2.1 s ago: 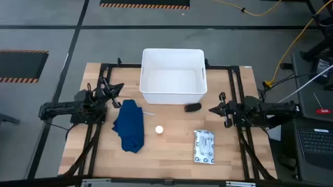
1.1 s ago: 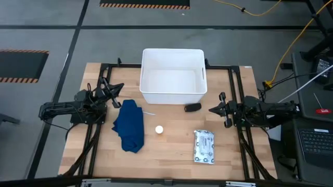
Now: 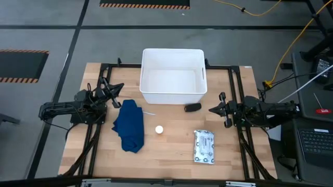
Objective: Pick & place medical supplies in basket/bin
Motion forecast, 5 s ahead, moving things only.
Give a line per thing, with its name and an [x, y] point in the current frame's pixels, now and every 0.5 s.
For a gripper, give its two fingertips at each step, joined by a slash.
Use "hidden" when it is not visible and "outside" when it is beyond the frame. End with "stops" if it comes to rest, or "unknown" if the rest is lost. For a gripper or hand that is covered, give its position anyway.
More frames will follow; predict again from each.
robot's left gripper: [124, 84]/[124, 84] [124, 84]/[124, 84] [124, 84]/[124, 84] [124, 84]/[124, 84] [124, 84]/[124, 84] [124, 84]/[124, 84] [126, 85]/[126, 86] [133, 93]/[133, 93] stops
robot's right gripper: [209, 111]/[209, 110] [209, 111]/[209, 110] [209, 111]/[209, 110] [209, 111]/[209, 110] [210, 110]/[210, 110] [209, 111]/[209, 110] [209, 110]/[209, 110] [209, 109]/[209, 109] [206, 111]/[206, 111] [197, 112]/[197, 112] [194, 112]/[194, 111]

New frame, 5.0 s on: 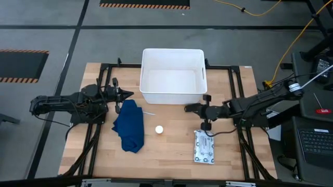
black cylindrical bottle: [193, 108] [193, 108] [193, 108] [192, 107] [192, 106] [191, 106] [191, 110] [186, 117] [183, 112] stops
robot's right gripper: [194, 112]/[194, 111] [195, 116]/[195, 109] [194, 113]/[194, 106] [192, 111]/[194, 104] [192, 111]/[193, 104] [192, 109]/[193, 107] [192, 112]/[192, 111] [188, 119]/[188, 117] [185, 114]/[185, 112] [183, 115]/[183, 114] [186, 114]/[187, 113]

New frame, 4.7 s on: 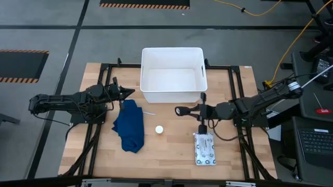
black cylindrical bottle: [182, 111] [185, 110] [184, 96] [187, 73] [189, 62] [187, 62] [185, 66] [184, 71] [185, 73] [185, 74] [184, 77]
robot's right gripper: [185, 114]/[185, 112] [187, 113]/[187, 111] [186, 98]/[187, 96] [189, 75]/[189, 74] [191, 65]/[192, 64] [189, 65]/[190, 64] [186, 69]/[186, 68] [184, 72]/[184, 72] [185, 75]/[186, 74] [185, 76]/[186, 74] [185, 78]/[186, 75]

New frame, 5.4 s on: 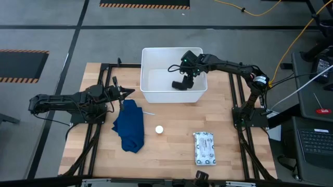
robot's left gripper: [135, 90]/[135, 90] [135, 90]/[135, 90] [135, 90]/[135, 90] [133, 90]/[133, 90] [128, 97]/[128, 97] [122, 109]/[122, 110] [119, 110]/[121, 111] [114, 113]/[120, 116] [115, 112]/[121, 116] stops
robot's right gripper: [185, 80]/[187, 74] [183, 72]/[185, 68] [186, 67]/[186, 67] [187, 84]/[187, 84] [185, 96]/[185, 96] stops

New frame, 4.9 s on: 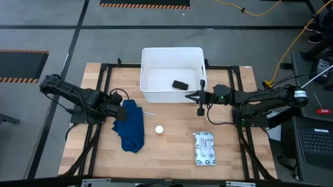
folded blue cloth: [130, 126] [130, 126] [130, 126] [130, 126] [130, 126] [131, 126] [134, 127] [136, 128] [136, 128] [135, 127] [136, 123]
robot's left gripper: [116, 111]/[122, 115] [114, 109]/[123, 117] [114, 111]/[124, 118] [114, 110]/[124, 117] [112, 118]/[122, 124] [117, 121]/[127, 125] [122, 127]/[130, 129] [122, 129]/[131, 130] [122, 129]/[129, 130] [124, 128]/[127, 129] [129, 124]/[129, 124]

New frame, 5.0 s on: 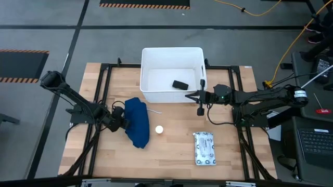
folded blue cloth: [136, 123] [139, 120] [140, 115] [139, 110] [139, 105] [138, 102] [139, 97] [144, 85] [150, 73] [156, 61] [159, 53]
robot's left gripper: [129, 124]/[129, 124] [132, 121]/[132, 121] [133, 118]/[133, 118] [131, 112]/[131, 112] [130, 110]/[130, 110] [129, 108]/[129, 109] [127, 105]/[127, 105] [127, 88]/[127, 88] [140, 78]/[140, 78] [149, 63]/[149, 63] [152, 58]/[152, 58]

